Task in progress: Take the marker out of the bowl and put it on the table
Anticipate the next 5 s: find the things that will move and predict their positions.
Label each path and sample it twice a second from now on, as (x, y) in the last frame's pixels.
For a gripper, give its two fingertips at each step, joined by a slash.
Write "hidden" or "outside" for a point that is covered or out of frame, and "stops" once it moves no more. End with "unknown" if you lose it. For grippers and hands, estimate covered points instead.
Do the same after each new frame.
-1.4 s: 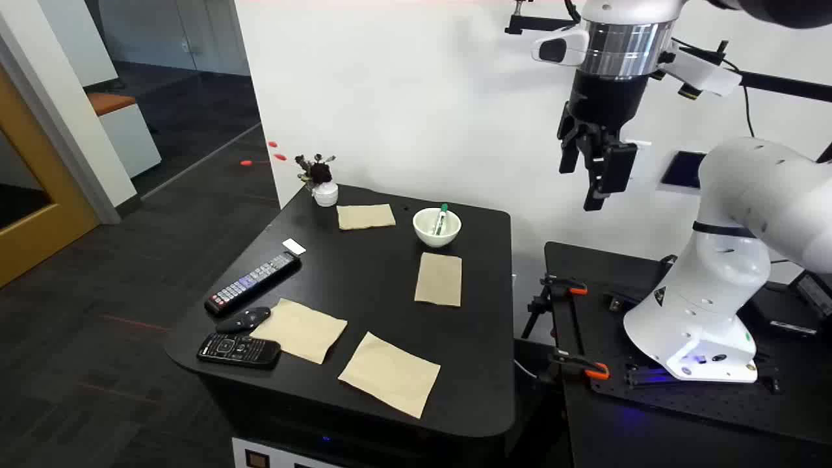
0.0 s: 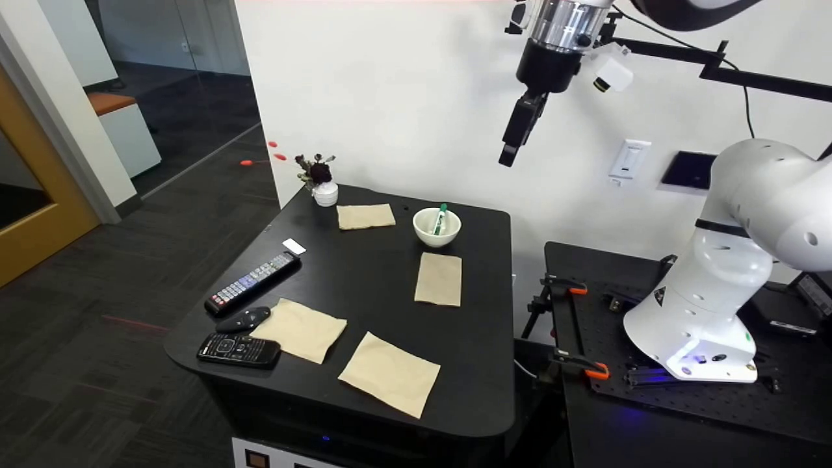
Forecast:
gripper: (517, 143)/(506, 164) (494, 142)/(466, 151) (489, 161)/(454, 163) (486, 176)/(451, 175) (487, 180)/(451, 179) (474, 190)/(440, 187) (465, 204)/(442, 203) (456, 210)/(437, 210) (452, 214)/(433, 214) (455, 218)/(437, 219) (446, 219)/(440, 220)

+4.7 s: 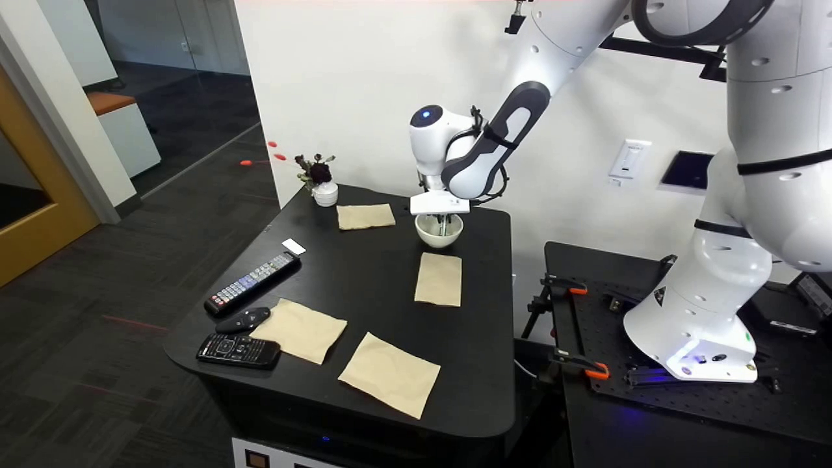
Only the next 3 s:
green and white marker: (442, 222) (432, 217) (423, 213) (412, 209) (389, 230) (379, 244) (377, 252)
gripper: (450, 219)/(440, 220) (444, 217)/(437, 218) (437, 196)/(430, 196) (417, 201)/(409, 200) (393, 222)/(385, 221) (383, 236)/(376, 236) (381, 245)/(374, 245)

